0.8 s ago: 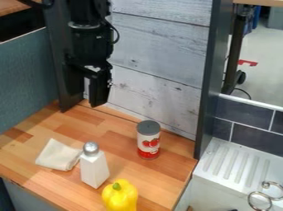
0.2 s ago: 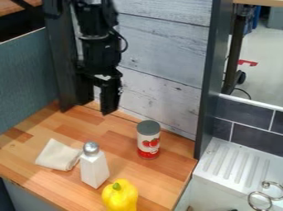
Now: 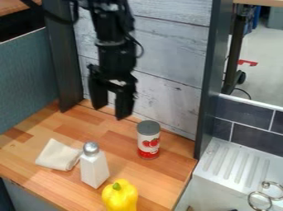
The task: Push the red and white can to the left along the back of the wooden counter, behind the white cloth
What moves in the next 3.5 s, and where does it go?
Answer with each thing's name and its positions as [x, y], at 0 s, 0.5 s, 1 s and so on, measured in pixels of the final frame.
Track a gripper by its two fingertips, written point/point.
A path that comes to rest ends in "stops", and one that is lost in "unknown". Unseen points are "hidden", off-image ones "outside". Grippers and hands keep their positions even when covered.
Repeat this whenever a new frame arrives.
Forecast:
red and white can: [149, 140] [149, 140] [145, 138] [138, 135] [130, 132] [117, 127] [86, 119] [74, 116]
black robot gripper: [100, 108]/[124, 118] [141, 123]/[166, 134] [162, 133]/[187, 144] [154, 135]/[178, 145] [145, 136]/[169, 145] [132, 135]/[154, 143] [93, 125]/[115, 131] [80, 116]/[101, 122]

